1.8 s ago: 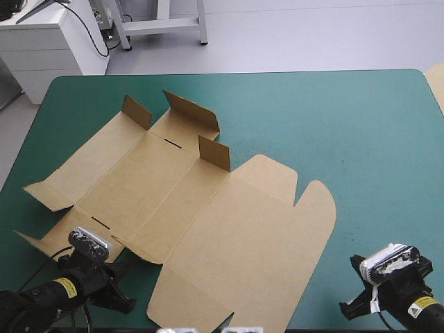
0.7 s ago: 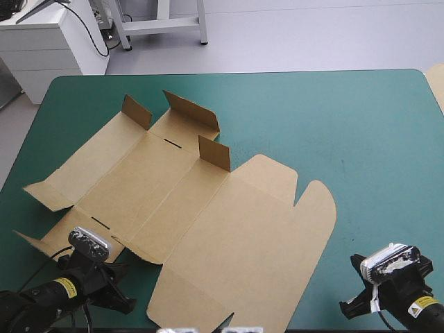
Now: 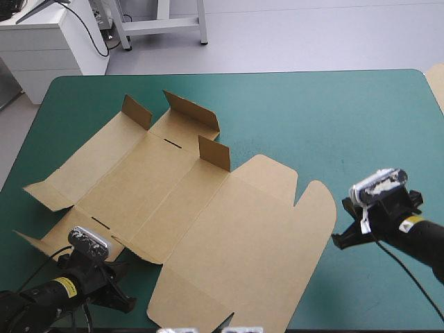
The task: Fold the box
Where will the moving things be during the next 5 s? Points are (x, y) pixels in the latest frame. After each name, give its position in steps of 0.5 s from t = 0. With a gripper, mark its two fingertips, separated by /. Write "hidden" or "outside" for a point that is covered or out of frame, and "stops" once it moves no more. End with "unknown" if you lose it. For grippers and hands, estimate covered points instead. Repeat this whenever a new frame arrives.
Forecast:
brown cardboard box: (190, 216) (190, 216) (190, 216) (190, 216) (190, 216) (190, 216) (193, 215) (203, 218) (210, 222) stops
right gripper: (347, 227)/(360, 205) (318, 147)/(338, 136) (277, 147)/(294, 134) (236, 148)/(249, 132) (221, 151)/(231, 136) (212, 156)/(221, 142) (211, 155)/(215, 150) (213, 154)/(215, 151) (215, 155)/(216, 149) (215, 153)/(218, 138) (224, 134)/(230, 120)

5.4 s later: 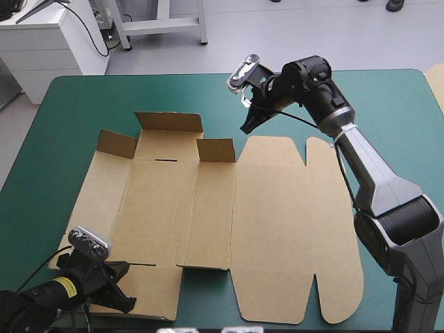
left gripper: (99, 253)/(130, 264) (99, 247)/(131, 258) (99, 246)/(131, 256) (99, 246)/(131, 256) (99, 244)/(131, 254) (93, 200)/(128, 204) (117, 168)/(140, 176) (108, 170)/(114, 173) (69, 182)/(72, 186) (75, 194)/(72, 201) (86, 202)/(79, 210)
right gripper: (247, 117)/(259, 103) (288, 97)/(305, 85) (321, 132)/(343, 117) (346, 200)/(373, 189) (369, 232)/(400, 226) stops

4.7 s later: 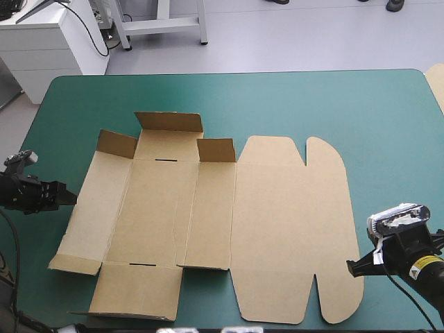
brown cardboard box: (211, 221) (211, 221) (211, 221) (213, 221) (220, 213) (242, 205) (251, 211) (250, 225) (235, 227) stops
left gripper: (77, 198)/(71, 206) (91, 204)/(83, 213) (103, 211)/(95, 219) (107, 218)/(104, 220) (116, 204)/(113, 206) (160, 135)/(158, 133) (192, 121)/(191, 118) (211, 134)/(211, 131) (208, 137)/(208, 134) (204, 142)/(204, 138) (203, 142)/(203, 139)
right gripper: (368, 233)/(400, 227) (368, 233)/(400, 226) (368, 233)/(400, 226) (368, 232)/(400, 225) (368, 232)/(400, 225) (368, 231)/(400, 224) (368, 229)/(400, 223) (370, 222)/(401, 217) (368, 217)/(401, 213) (364, 210)/(396, 206) (356, 156)/(381, 150)

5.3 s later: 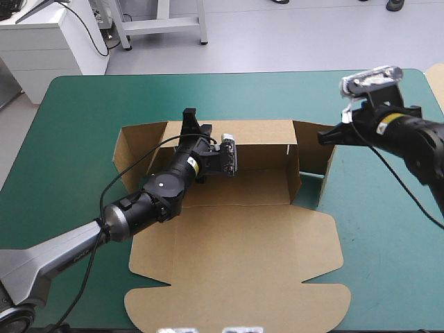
brown cardboard box: (234, 230) (234, 230) (234, 230) (234, 230) (232, 231) (231, 231) (228, 232) (223, 233) (222, 233) (223, 233) (226, 233)
right gripper: (350, 117)/(371, 111) (321, 95)/(328, 93) (313, 107)/(318, 105) (311, 126)/(315, 124) (306, 147)/(313, 142) (301, 166)/(311, 158) (295, 182)/(308, 169) (287, 190)/(303, 173) (278, 188)/(298, 172) (277, 177)/(293, 168) (285, 169)/(290, 167)

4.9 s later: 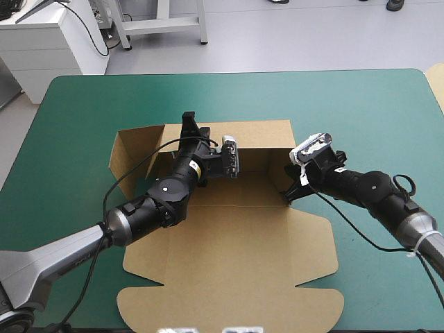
brown cardboard box: (225, 232) (238, 237) (249, 240) (250, 239) (251, 239) (254, 234) (267, 221) (273, 225) (268, 223) (264, 221) (264, 221)
left gripper: (202, 144)/(202, 141) (217, 164)/(219, 140) (232, 188)/(236, 147) (242, 208)/(242, 173) (199, 168)/(203, 150) (113, 108)/(130, 115) (92, 110)/(107, 116) (90, 112)/(104, 117) (83, 117)/(93, 121) (79, 126)/(85, 128) (84, 144)/(88, 146)
right gripper: (285, 169)/(290, 167) (286, 169)/(290, 166) (286, 168)/(291, 166) (287, 167)/(292, 165) (287, 167)/(292, 165) (290, 161)/(295, 158) (302, 138)/(307, 136) (302, 139)/(307, 137) (297, 139)/(305, 137) (292, 142)/(307, 139) (291, 152)/(311, 146)

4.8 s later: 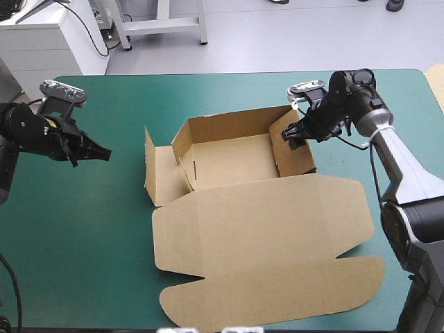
brown cardboard box: (264, 221) (265, 221) (275, 225) (280, 191) (286, 177) (292, 174) (294, 173) (286, 172) (276, 166) (261, 158) (250, 153)
left gripper: (80, 135)/(84, 136) (87, 153)/(91, 155) (87, 152)/(90, 153) (87, 147)/(90, 149) (114, 144)/(116, 146) (156, 141)/(157, 145) (186, 134)/(186, 137) (193, 121)/(193, 125) (195, 117)/(195, 121) (198, 109)/(198, 113) (201, 101)/(201, 105)
right gripper: (291, 148)/(312, 142) (290, 156)/(310, 149) (300, 152)/(304, 150) (323, 122)/(327, 120) (335, 109)/(339, 108) (342, 105)/(347, 103) (343, 104)/(347, 103) (330, 101)/(334, 100) (316, 98)/(321, 96) (308, 93)/(312, 92) (303, 90)/(307, 89)

